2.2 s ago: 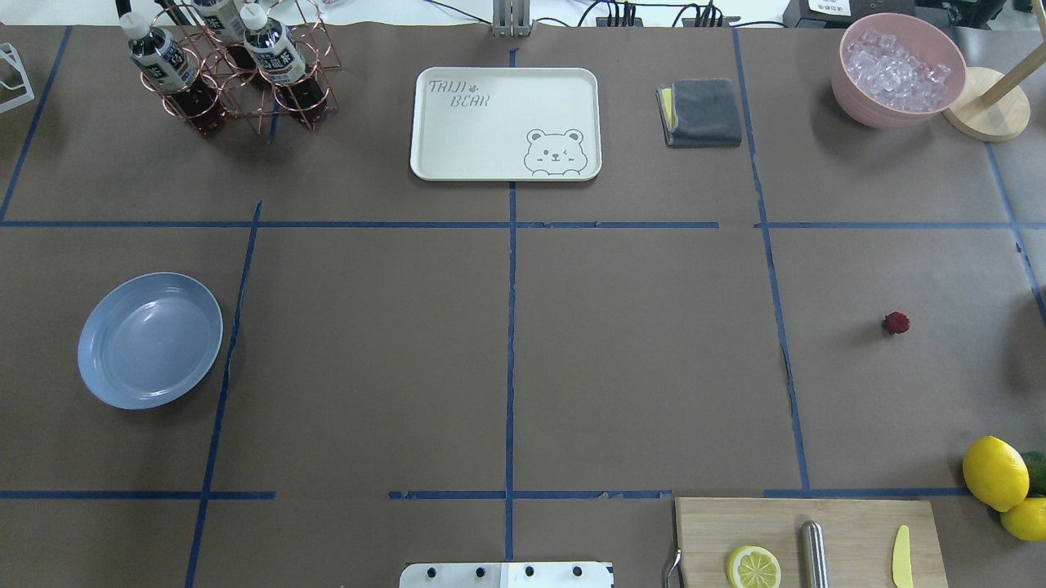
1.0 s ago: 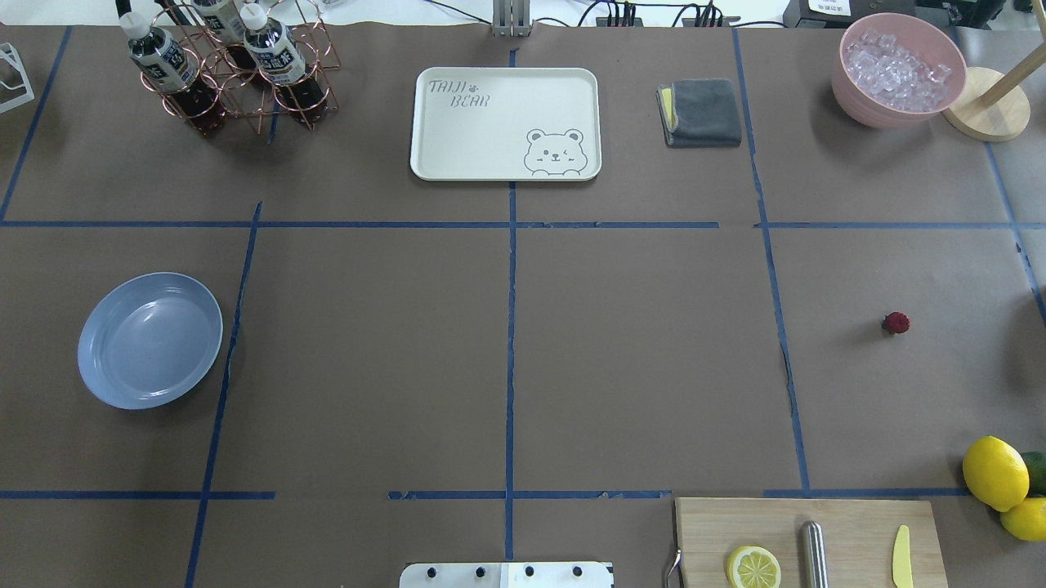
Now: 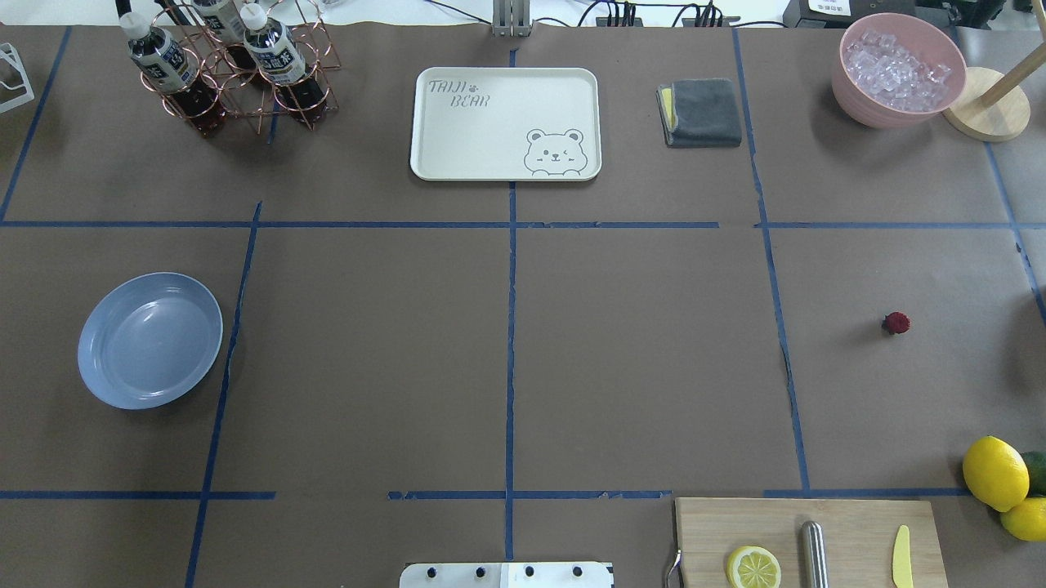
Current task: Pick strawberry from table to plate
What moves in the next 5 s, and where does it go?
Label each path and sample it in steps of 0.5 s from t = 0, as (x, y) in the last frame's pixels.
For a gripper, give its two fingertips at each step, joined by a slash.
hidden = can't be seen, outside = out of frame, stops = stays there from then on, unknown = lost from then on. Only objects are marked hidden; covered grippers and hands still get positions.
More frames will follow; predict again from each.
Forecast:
blue plate: (150, 340) (150, 340) (150, 340) (154, 343) (158, 347) (162, 351) (232, 316) (462, 321) (508, 331) stops
robot's left gripper: outside outside (46, 326)/(90, 334) (69, 340)/(108, 347) (83, 342)/(111, 348) (105, 343)/(110, 344) (190, 304)/(193, 303) (382, 333)/(385, 332) (453, 356)/(456, 355) stops

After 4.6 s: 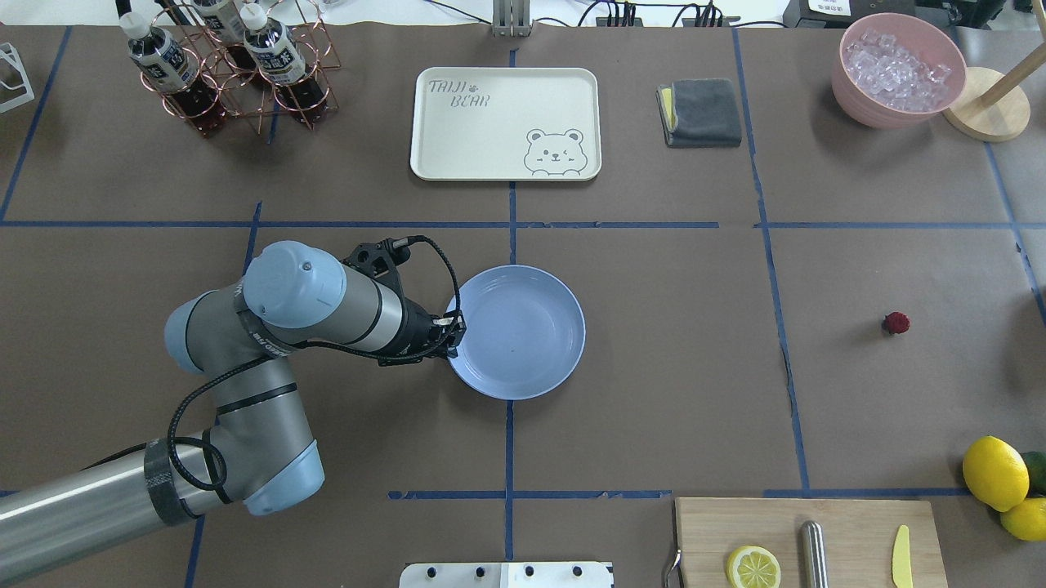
red strawberry: (896, 323) (896, 323) (896, 323) (896, 323) (896, 323) (896, 323) (896, 323) hidden hidden (646, 335) hidden
robot's left gripper: (451, 352)/(454, 351) (448, 356)/(459, 351) (447, 351)/(475, 340) (449, 348)/(482, 334) (449, 348)/(483, 334) (449, 348)/(483, 334) (448, 349)/(484, 333) (448, 348)/(484, 332) (448, 345)/(485, 329) (426, 327)/(462, 311) (362, 310)/(398, 296)
robot's right gripper: outside outside outside (982, 329)/(1038, 321) (882, 314)/(938, 314) (868, 324)/(921, 324) (870, 327)/(915, 327) (873, 324)/(894, 324) (786, 312)/(807, 313) (589, 340)/(612, 345) (507, 331)/(530, 338)

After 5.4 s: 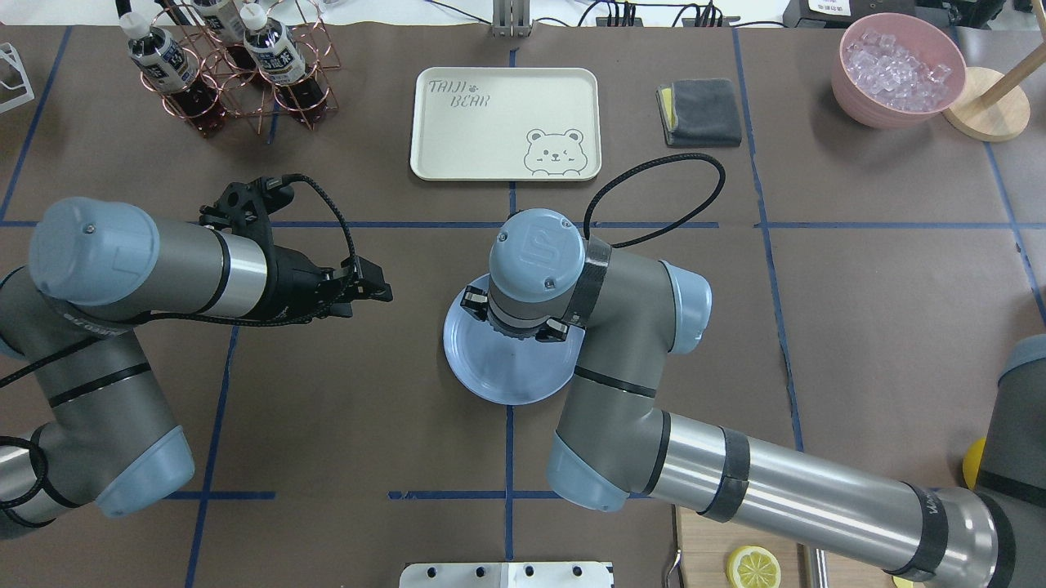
robot's left gripper: (353, 308)/(389, 294) (352, 309)/(389, 294) (353, 310)/(390, 295) (353, 310)/(391, 295) (337, 306)/(374, 293) (251, 288)/(290, 282) (152, 285)/(190, 292) outside/(24, 270) outside outside outside
robot's right gripper: (498, 328)/(519, 335) (499, 328)/(519, 335) (503, 330)/(523, 336) (496, 327)/(530, 338) (523, 310)/(583, 332) (714, 287)/(777, 300) (934, 275)/(998, 270) outside outside outside outside

